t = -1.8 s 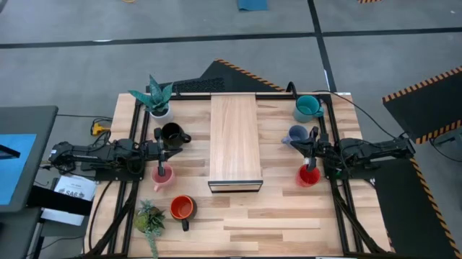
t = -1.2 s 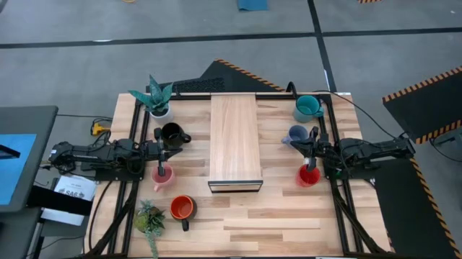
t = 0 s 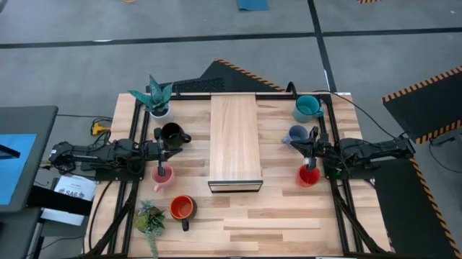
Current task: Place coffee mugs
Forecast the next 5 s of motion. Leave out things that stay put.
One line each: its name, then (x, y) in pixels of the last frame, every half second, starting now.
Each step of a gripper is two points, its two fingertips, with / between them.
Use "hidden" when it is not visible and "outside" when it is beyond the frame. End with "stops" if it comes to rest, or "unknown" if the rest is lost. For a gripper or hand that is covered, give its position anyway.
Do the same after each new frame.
robot's left gripper: (183, 150)/(183, 150) (183, 150)/(183, 150) (183, 150)/(183, 150) (183, 150)/(183, 150) (183, 150)/(183, 150) (183, 150)/(183, 150) (183, 150)/(183, 150) (183, 150)/(183, 150) (183, 154)/(183, 154) (181, 149)/(181, 155) (177, 167)/(173, 177)

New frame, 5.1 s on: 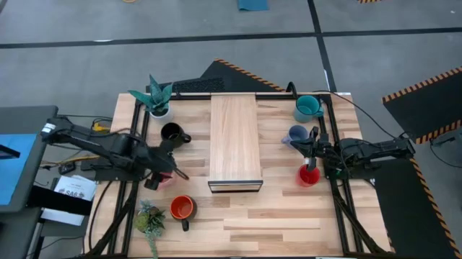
pink mug: (164, 177) (159, 176) (154, 177) (150, 181) (150, 184) stops
robot's left gripper: (178, 167)/(173, 177) (178, 169)/(173, 178) (178, 163)/(174, 173) (172, 164)/(167, 174) (162, 165)/(156, 174) (159, 168)/(153, 177) (160, 169)/(154, 178) (159, 169)/(154, 178) (159, 169)/(154, 178) (160, 170)/(154, 179) (158, 172)/(157, 173)

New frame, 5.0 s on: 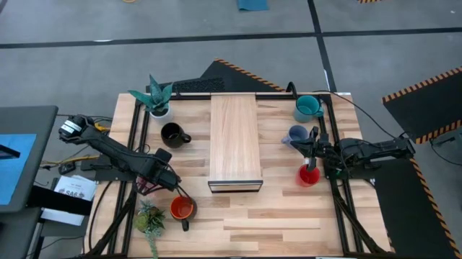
pink mug: (147, 184) (152, 174) (200, 129) (219, 99) (214, 106) (218, 107) (222, 107) stops
robot's left gripper: (158, 172)/(157, 173) (162, 160)/(162, 160) (196, 111)/(196, 112) (213, 93)/(213, 93) (210, 98)/(210, 98) (214, 99)/(214, 100) (217, 96)/(218, 98) (218, 93)/(220, 98) (220, 85)/(223, 91) (227, 78)/(229, 85) (207, 102)/(207, 110)

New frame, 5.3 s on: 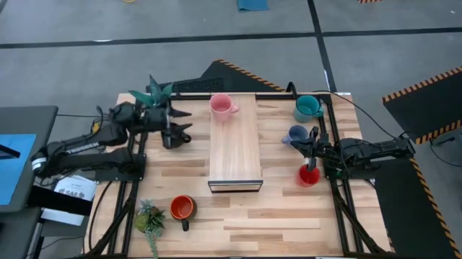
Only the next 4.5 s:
teal mug: (307, 109) (307, 109) (307, 109) (307, 109) (306, 109) (302, 109) (279, 104) (257, 109) (250, 111) (248, 110)
robot's left gripper: (191, 114)/(192, 123) (192, 130)/(191, 139) (193, 135)/(191, 143) (193, 135)/(192, 143) (193, 132)/(193, 140) (193, 130)/(193, 138) (193, 129)/(193, 137) stops
robot's right gripper: (290, 143)/(291, 142) (297, 133)/(297, 133) (295, 116)/(299, 114) (293, 106)/(301, 104) (291, 108)/(299, 107) (295, 109)/(296, 108) (274, 105)/(275, 104) (249, 121)/(249, 120) (244, 120)/(244, 119) (240, 119)/(242, 115)

